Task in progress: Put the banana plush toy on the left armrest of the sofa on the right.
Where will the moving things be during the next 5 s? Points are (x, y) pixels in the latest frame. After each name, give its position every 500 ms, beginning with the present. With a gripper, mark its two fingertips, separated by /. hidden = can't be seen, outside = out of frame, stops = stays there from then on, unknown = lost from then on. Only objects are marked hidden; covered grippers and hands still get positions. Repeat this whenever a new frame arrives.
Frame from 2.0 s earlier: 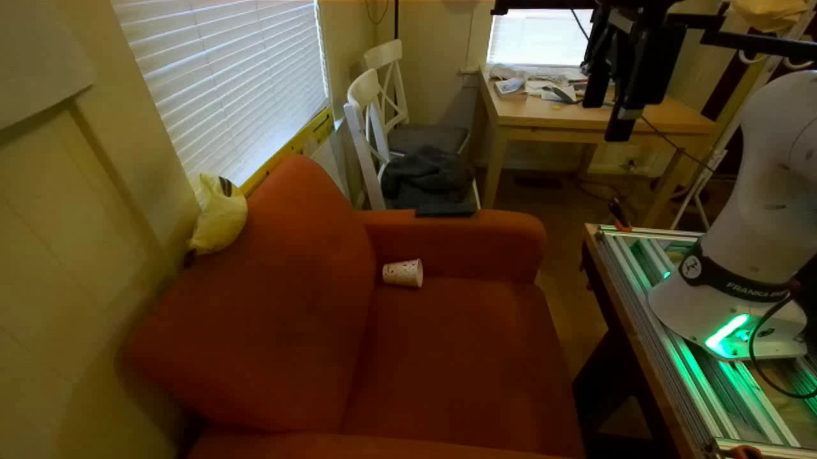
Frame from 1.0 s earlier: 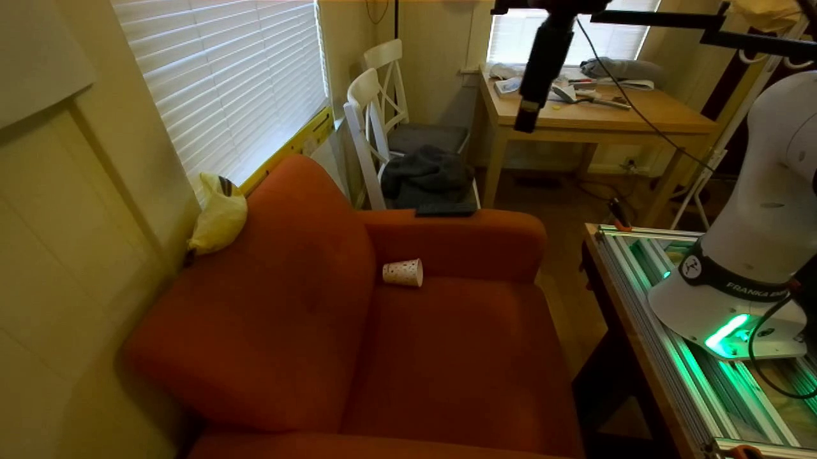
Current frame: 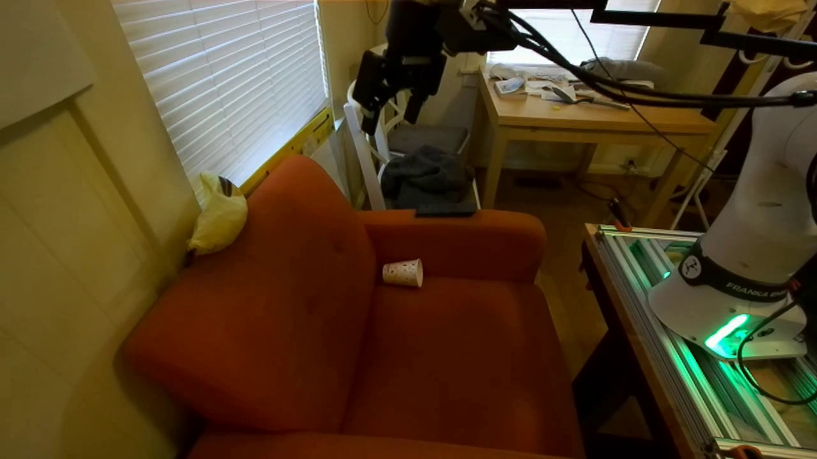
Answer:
gripper: (407, 120)/(368, 131) (391, 125)/(352, 137) (387, 126)/(348, 136) (347, 140)/(305, 146) (309, 155)/(266, 160) (282, 173)/(239, 181) (267, 191)/(224, 202) (258, 197)/(217, 211) (251, 200)/(210, 214) (245, 208)/(215, 219) (232, 211)/(220, 216)

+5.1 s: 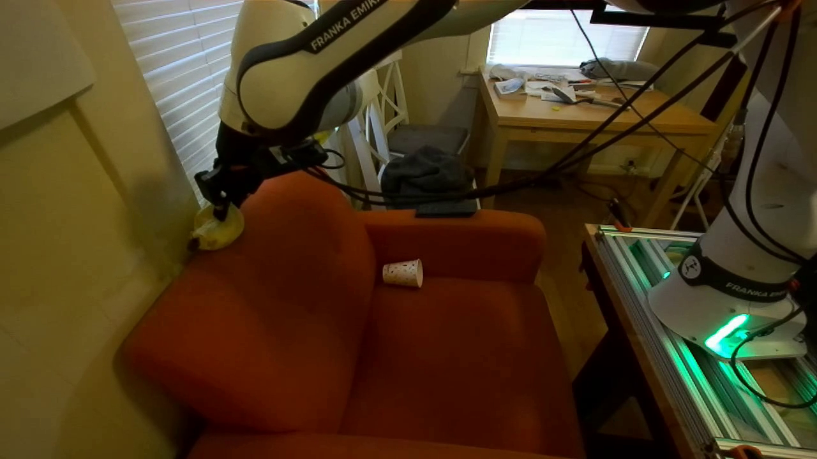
yellow banana plush toy: (217, 218) (235, 230) (255, 247) (277, 277) (301, 312) (304, 316) (306, 319) (301, 350) (296, 381) (294, 403) (291, 424)
gripper: (232, 212)/(221, 216) (245, 220)/(237, 224) (266, 232)/(259, 236) (286, 260)/(279, 266) (309, 296)/(304, 303) (312, 298)/(308, 306) (313, 301)/(309, 308) (315, 331)/(313, 340) (306, 361)/(306, 371) (303, 398)/(305, 409) (304, 406)/(307, 416)

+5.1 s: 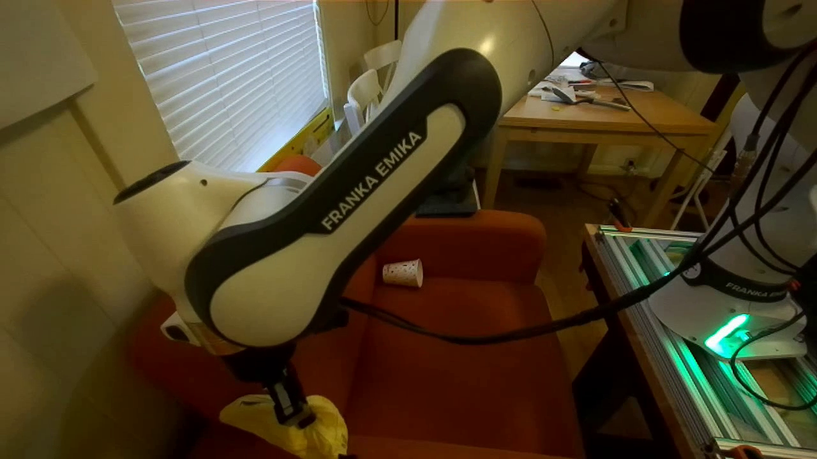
yellow banana plush toy: (291, 427) (284, 436) (280, 447) (289, 452) (297, 449) (305, 446) (302, 445) stops
gripper: (304, 406)/(308, 417) (299, 413)/(302, 423) (296, 428)/(301, 437) (304, 434)/(309, 443) (312, 429)/(316, 439) (317, 426)/(322, 435) (319, 423)/(324, 432) (313, 422)/(317, 431) (307, 423)/(311, 432) (302, 413)/(313, 435) (290, 398)/(309, 438)

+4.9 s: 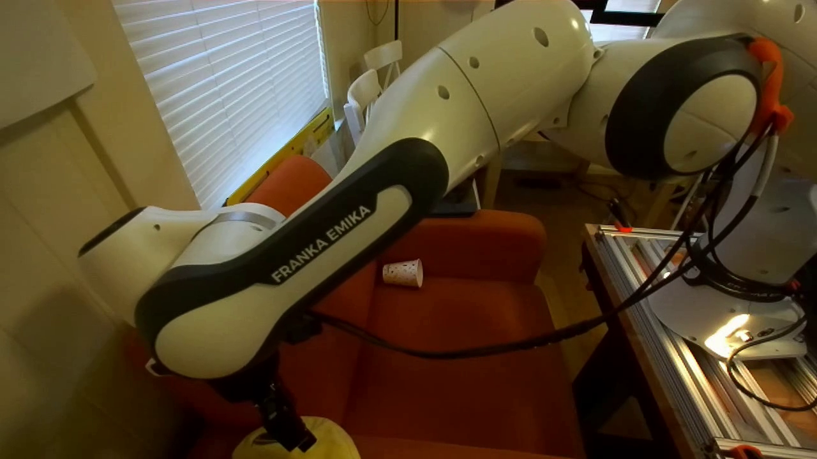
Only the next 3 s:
gripper: (292, 401)/(310, 438) (293, 393)/(311, 435) (286, 380)/(295, 429) (260, 354)/(256, 410) (228, 321)/(210, 379) (212, 291)/(186, 349) (221, 261)/(194, 316)

